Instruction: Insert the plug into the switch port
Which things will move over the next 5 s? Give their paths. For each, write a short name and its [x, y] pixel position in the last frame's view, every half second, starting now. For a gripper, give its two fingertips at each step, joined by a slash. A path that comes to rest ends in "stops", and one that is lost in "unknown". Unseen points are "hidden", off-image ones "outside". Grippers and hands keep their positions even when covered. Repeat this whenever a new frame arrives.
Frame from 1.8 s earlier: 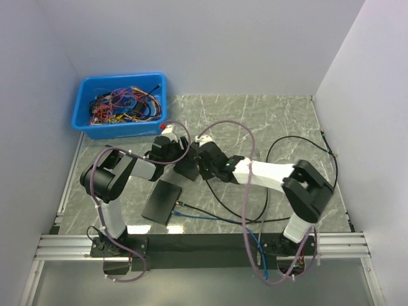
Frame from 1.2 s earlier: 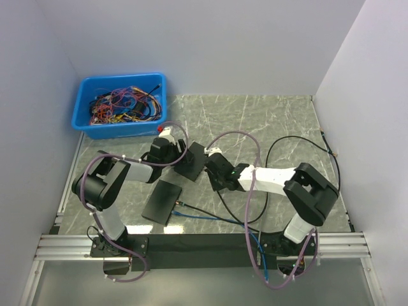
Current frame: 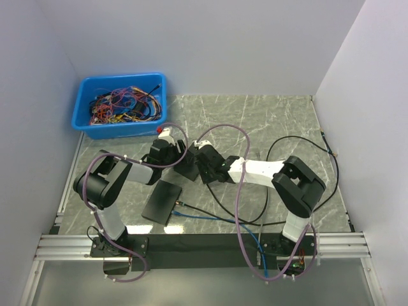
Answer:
robot's right gripper: [204, 178]/[204, 178] [203, 178]/[203, 178] [201, 179]/[201, 179] [200, 179]/[200, 179] [199, 180]/[199, 180] [199, 182]/[199, 182] [200, 182]/[200, 182] [200, 182]/[200, 182] [199, 181]/[199, 181] [198, 180]/[198, 180] [193, 179]/[200, 172]

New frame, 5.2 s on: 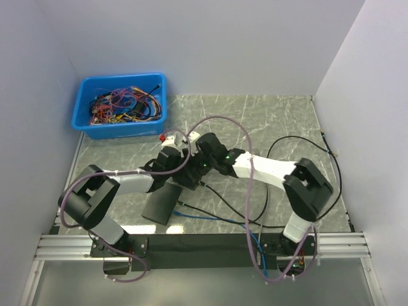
grey ethernet cable: [265, 210] [265, 210] [265, 210] [265, 210] [265, 210] [262, 210] [254, 208] [243, 210] [234, 211] [227, 209] [223, 209]
robot's left gripper: [179, 167]/[193, 165] [171, 164]/[188, 161] [164, 156]/[182, 152] [160, 158]/[178, 154] [158, 161]/[176, 157] [157, 162]/[175, 157] [158, 162]/[176, 157] [165, 155]/[180, 153] [172, 157]/[179, 161] [178, 159]/[183, 164] [180, 160]/[183, 164]
robot's right gripper: [186, 175]/[199, 163] [230, 128]/[251, 128] [261, 129]/[278, 137] [246, 145]/[259, 149] [251, 149]/[262, 152] [253, 154]/[259, 155] [243, 156]/[243, 156] [198, 151]/[198, 151] [188, 167]/[188, 167] [187, 168]/[187, 168] [187, 171]/[187, 171]

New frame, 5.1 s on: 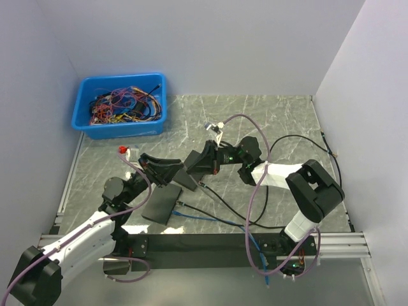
robot's left gripper: [180, 160]/[183, 163] [182, 162]/[183, 163] [177, 152]/[178, 152] [177, 157]/[178, 157] [177, 157]/[178, 157] [173, 156]/[177, 154] [167, 155]/[175, 156] [174, 157]/[180, 161] [178, 157]/[182, 160] [179, 157]/[182, 159] [181, 159]/[181, 159]
robot's right gripper: [187, 171]/[187, 171] [185, 172]/[185, 172] [181, 168]/[186, 159] [178, 169]/[185, 163] [180, 167]/[181, 166] [178, 165]/[179, 165] [185, 165]/[185, 165] [185, 166]/[185, 166] [185, 169]/[185, 168] stops

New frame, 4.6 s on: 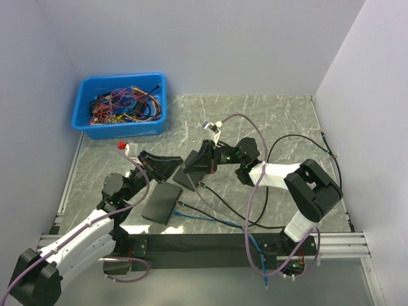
grey ethernet cable: [219, 213] [218, 213] [217, 213] [217, 213] [217, 213] [221, 212] [231, 216] [226, 222] stops
robot's left gripper: [180, 157]/[182, 159] [181, 160]/[181, 160] [180, 158]/[180, 158] [179, 158]/[179, 158] [179, 157]/[179, 157] [178, 157]/[180, 157] [173, 159]/[182, 158] [173, 157]/[182, 154] [179, 156]/[186, 154] [182, 159]/[189, 157] [186, 157]/[193, 157]
robot's right gripper: [183, 170]/[183, 170] [182, 171]/[182, 168] [180, 162]/[184, 156] [180, 169]/[185, 164] [181, 167]/[182, 167] [183, 166]/[184, 165] [211, 165]/[212, 165] [218, 175]/[220, 175] [208, 183]/[210, 182] [206, 182]/[207, 182] [204, 184]/[205, 183]

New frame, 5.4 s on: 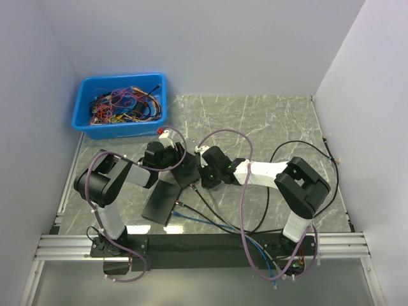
black network switch: [190, 170] [190, 171] [191, 174] [191, 174] [192, 171] [192, 169] [189, 158] stops
black ethernet cable: [279, 230] [279, 231] [279, 233] [279, 233] [279, 232] [279, 230] [279, 222] stops
grey ethernet cable: [224, 221] [225, 221] [227, 222] [229, 222] [231, 222] [231, 221] [239, 214] stops
robot's left gripper: [189, 157]/[195, 157] [189, 158]/[194, 159] [188, 161]/[193, 161] [188, 161]/[193, 161] [189, 159]/[194, 159] [189, 156]/[194, 156] [194, 157]/[198, 157] [193, 157]/[198, 157] [194, 157]/[200, 156] [177, 160]/[189, 158] [173, 171]/[183, 168]
robot's right gripper: [203, 185]/[204, 185] [203, 186]/[204, 186] [204, 187]/[205, 187] [205, 187]/[206, 186] [206, 183]/[207, 183] [205, 180]/[206, 179] [199, 165]/[200, 164] [198, 166]/[205, 160] [196, 163]/[210, 153] [185, 164]/[201, 155] [192, 173]/[207, 165]

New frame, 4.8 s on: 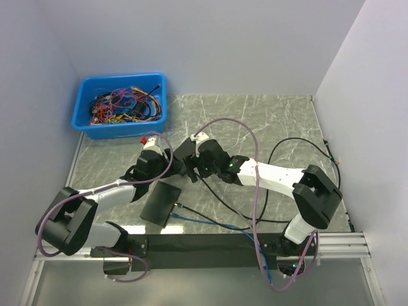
black network switch: [187, 157] [189, 154] [192, 152] [194, 152] [194, 152] [194, 151] [196, 149] stops
black network switch: [160, 203] [160, 203] [160, 203] [160, 203] [163, 197] [170, 185] [174, 178] stops
black ethernet cable: [267, 193] [267, 193] [267, 193] [267, 193] [268, 191] [269, 187] [270, 184] stops
blue ethernet cable: [238, 228] [238, 228] [238, 228] [239, 229] [239, 226] [240, 222] stops
robot's left gripper: [171, 166]/[182, 163] [178, 168]/[188, 164] [177, 158]/[187, 154] [137, 150]/[151, 142] [128, 155]/[142, 147] [127, 156]/[140, 147] [127, 158]/[141, 149] [128, 166]/[145, 155] [140, 173]/[157, 167] stops
robot's right gripper: [189, 173]/[204, 164] [196, 172]/[213, 164] [195, 176]/[211, 167] [154, 226]/[157, 221] [152, 231]/[153, 228] [161, 207]/[163, 205] [160, 215]/[170, 198] [199, 187]/[217, 173] [226, 183]/[244, 174] stops

